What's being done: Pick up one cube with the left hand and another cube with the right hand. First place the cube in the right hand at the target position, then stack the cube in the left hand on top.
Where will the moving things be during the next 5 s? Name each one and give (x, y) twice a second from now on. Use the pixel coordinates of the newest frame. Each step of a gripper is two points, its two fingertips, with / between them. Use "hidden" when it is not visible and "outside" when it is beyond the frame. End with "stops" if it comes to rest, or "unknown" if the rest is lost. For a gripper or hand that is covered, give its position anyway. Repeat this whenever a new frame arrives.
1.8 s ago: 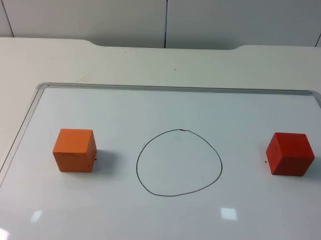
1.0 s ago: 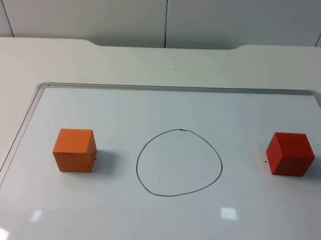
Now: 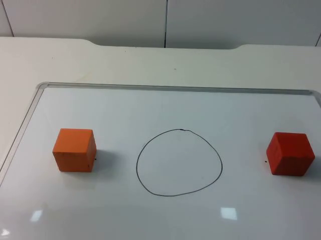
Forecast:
orange cube: (75, 151) (75, 151) (75, 151) (75, 151) (75, 151) (75, 151) (67, 148) (55, 143) hidden hidden hidden
red cube: (290, 154) (290, 154) (290, 154) (290, 154) (290, 154) (289, 154) (292, 146) (298, 136) hidden hidden hidden
left gripper: outside (0, 68)/(52, 73) (41, 104)/(109, 109) (41, 122)/(108, 126) (41, 141)/(107, 143) (44, 147)/(103, 149) (42, 143)/(88, 146) (33, 137)/(72, 142) outside outside outside
right gripper: outside (274, 109)/(320, 107) (251, 119)/(316, 118) (253, 135)/(318, 135) (255, 151)/(320, 153) (260, 155)/(316, 157) (269, 146)/(315, 147) (278, 136)/(320, 137) outside outside outside

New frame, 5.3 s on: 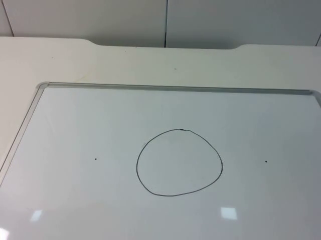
red cube: hidden (185, 77) (174, 127) (183, 145) (187, 148) (192, 150) (192, 152) (185, 154) (178, 156) (176, 157) (176, 157)
right gripper: outside (171, 86)/(199, 66) (161, 136)/(187, 117) (170, 155)/(196, 136) (175, 157)/(200, 138) (179, 160)/(204, 140) (177, 161)/(205, 139) (166, 161)/(200, 132) (154, 161)/(195, 126) outside outside

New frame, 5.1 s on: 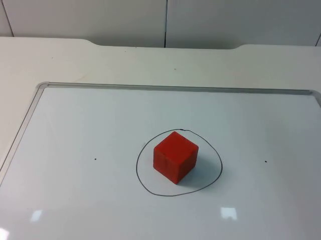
orange cube: hidden hidden (187, 68) (187, 86) (184, 116) (169, 124) (179, 130) (179, 134) (178, 138) (179, 137) (182, 138)
left gripper: outside outside (170, 53)/(206, 71) (171, 72)/(206, 91) (169, 103)/(201, 122) (155, 110)/(186, 129) (165, 117)/(195, 136) (165, 121)/(195, 140) (165, 125)/(194, 144) (166, 124)/(194, 143) (164, 120)/(198, 146)

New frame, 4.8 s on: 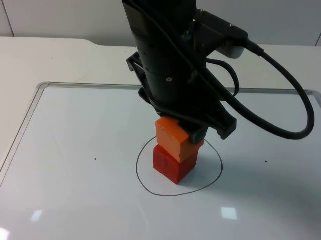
orange cube: (180, 136) (184, 140) stops
left gripper: (167, 123)/(195, 143) (161, 116)/(204, 150) outside outside outside outside outside outside outside outside outside

